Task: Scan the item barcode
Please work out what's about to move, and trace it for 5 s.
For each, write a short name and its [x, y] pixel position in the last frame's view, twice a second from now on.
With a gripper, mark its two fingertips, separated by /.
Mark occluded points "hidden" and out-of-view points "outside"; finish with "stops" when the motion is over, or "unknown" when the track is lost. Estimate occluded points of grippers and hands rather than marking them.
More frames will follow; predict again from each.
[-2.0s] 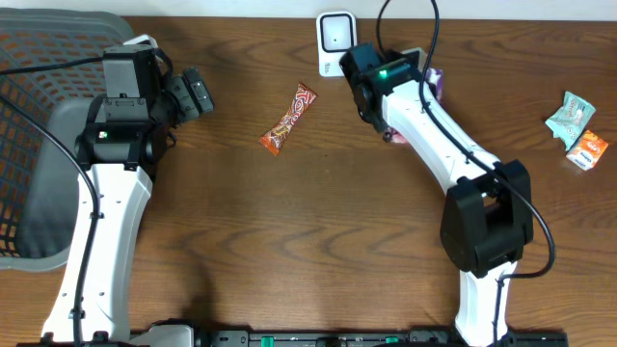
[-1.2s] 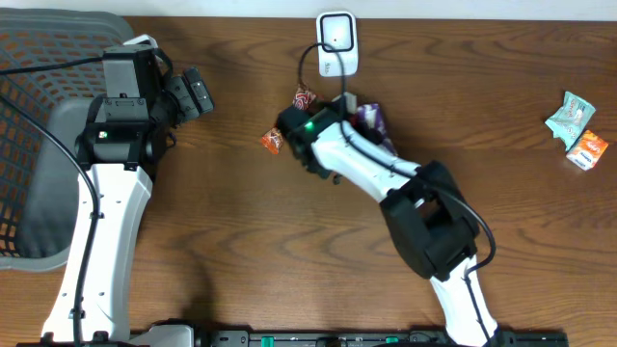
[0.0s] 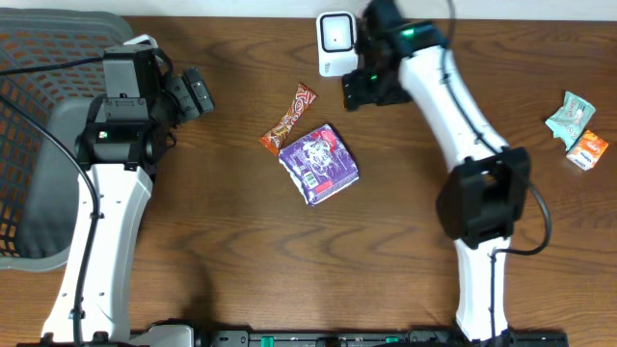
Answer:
purple and pink packet: [319, 165] [313, 167] [307, 170] [335, 144] [338, 144] [340, 146] [353, 141] [413, 112] [431, 127] [400, 143] [391, 146]
robot's right gripper: [345, 105]/[380, 101] [320, 123]/[343, 121] [317, 145]/[317, 145] [362, 110]/[362, 110] [365, 104]/[389, 104] [338, 126]/[349, 126] [355, 130]/[355, 130] [434, 93]/[434, 93] [441, 111]/[441, 111] [365, 125]/[383, 122] [376, 107]/[407, 105]

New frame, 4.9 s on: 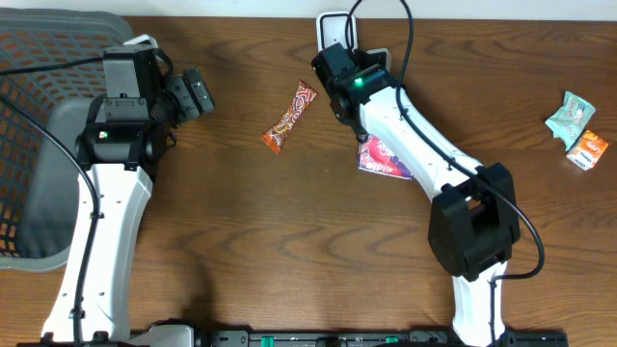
purple and pink packet: [391, 146] [391, 146] [391, 146] [381, 164] [376, 173] [375, 173] [363, 157] [358, 63] [351, 31] [375, 25] [475, 49]
robot's right gripper: [374, 106]/[404, 104] [403, 97]/[436, 105] [411, 94]/[434, 100] [385, 138]/[403, 141] [392, 150]/[425, 153] [380, 160]/[403, 159] [375, 164]/[375, 164] [367, 58]/[367, 58] [366, 27]/[367, 28] [378, 38]/[379, 39] [512, 61]/[512, 62]

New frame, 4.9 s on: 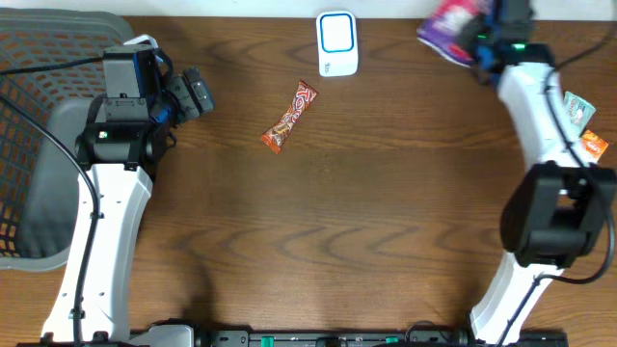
purple and pink packet: [455, 32] [552, 118] [563, 126] stops
orange-red candy bar: [290, 117] [290, 117] [290, 117] [290, 117] [290, 117] [293, 115] [308, 108] [322, 101] [342, 100] [363, 102] [384, 111]
robot's right gripper: [481, 41]/[482, 42] [571, 94]/[596, 123] [531, 51]/[562, 83] [366, 52]/[399, 66] [286, 100]/[310, 111] [282, 116]/[296, 124] [300, 116]/[300, 116] [325, 100]/[325, 100] [327, 111]/[327, 111] [356, 108]/[356, 108] [381, 109]/[381, 109]

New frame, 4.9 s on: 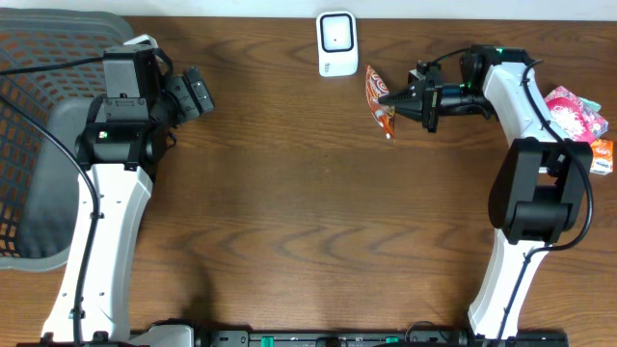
orange-red candy bar: [380, 103] [402, 140] [412, 151] [400, 113] [398, 102] [368, 130] [332, 165] [325, 176] stops
robot's right gripper: [381, 103]/[381, 103] [402, 143]/[402, 143] [416, 152]/[416, 152] [407, 120]/[407, 120] [401, 114]/[401, 114] [379, 129]/[379, 129] [326, 162]/[326, 162] [332, 160]/[335, 160] [321, 163]/[329, 162] [305, 180]/[319, 167] [317, 181]/[333, 165]

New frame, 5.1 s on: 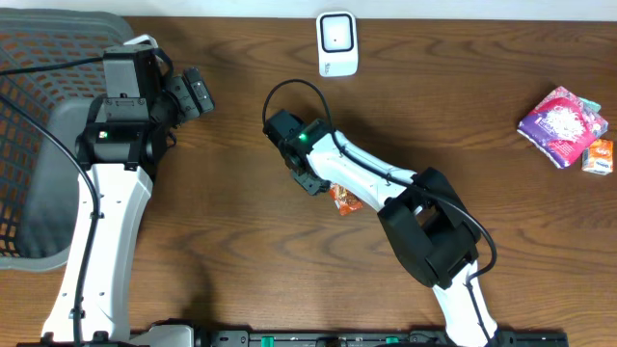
orange-red candy bar: [328, 180] [334, 167] [349, 145] [346, 142] [338, 140] [342, 67] [344, 27] [344, 66] [345, 124] [345, 125] [345, 114]
robot's right gripper: [320, 179]/[332, 168] [319, 172]/[319, 172] [339, 140]/[339, 140] [337, 137]/[337, 137] [328, 135]/[328, 135] [330, 52]/[330, 52] [341, 14]/[342, 14] [343, 19]/[353, 22] [347, 69]/[366, 75] [327, 122]/[353, 117] [340, 118]/[340, 118]

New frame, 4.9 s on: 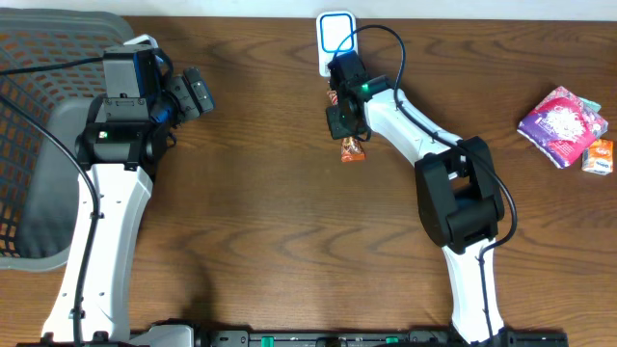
orange-red candy bar: [345, 125] [342, 71] [362, 35] [474, 78] [586, 120] [610, 150] hidden hidden hidden hidden [609, 204]
robot's right gripper: [343, 126]/[343, 126] [334, 21]/[334, 21] [341, 21]/[341, 21] [467, 26]/[467, 26] [607, 105]/[607, 105] outside [611, 138]/outside [565, 120]/[584, 140] [500, 77]/[534, 96] [454, 90]/[504, 105] [404, 161]/[457, 159]

